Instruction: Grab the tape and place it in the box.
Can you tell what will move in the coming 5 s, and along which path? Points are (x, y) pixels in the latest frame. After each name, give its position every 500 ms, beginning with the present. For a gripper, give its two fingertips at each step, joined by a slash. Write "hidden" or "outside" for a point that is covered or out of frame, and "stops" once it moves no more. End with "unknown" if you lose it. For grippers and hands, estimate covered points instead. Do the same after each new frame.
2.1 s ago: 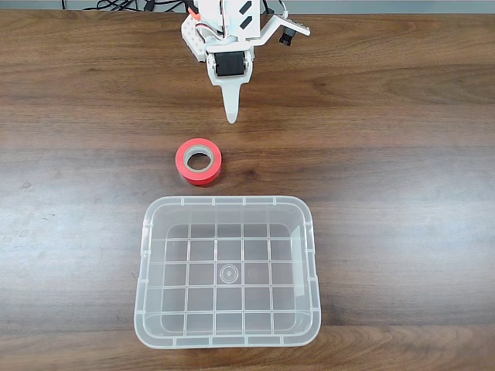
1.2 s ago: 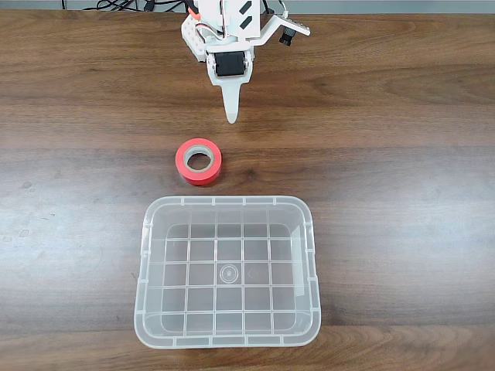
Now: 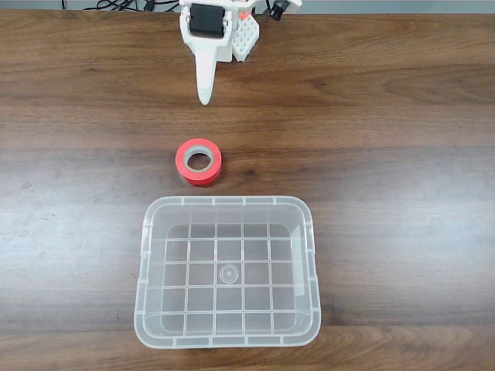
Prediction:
red tape roll: (199, 162) (199, 162) (199, 162) (199, 162) (199, 162) (194, 154) (190, 147) (186, 140) (201, 148) (216, 155) (226, 196)
gripper: (203, 106)/(203, 106) (193, 105)/(193, 105) (195, 149)/(195, 149) (197, 153)/(198, 149) (192, 149)/(194, 136) (195, 153)/(196, 144) (194, 154)/(194, 150) (187, 143)/(188, 139) (207, 118)/(206, 115) (220, 136)/(220, 133) (226, 240)/(225, 235)

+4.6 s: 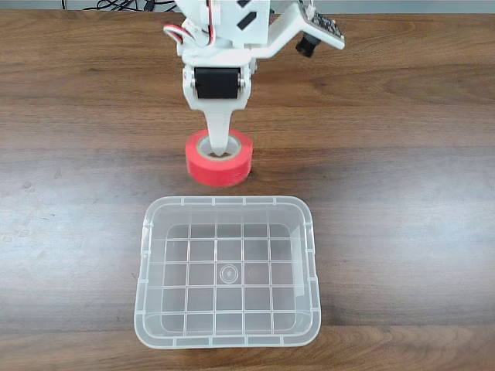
red tape roll: (219, 157) (228, 205) (238, 254) (245, 292) stops
gripper: (220, 156)/(220, 152) (236, 252)/(235, 247) (249, 266)/(247, 254) (249, 264)/(247, 252) (245, 200)/(245, 200) (237, 122)/(237, 122) (232, 118)/(232, 118) (231, 126)/(231, 126) stops

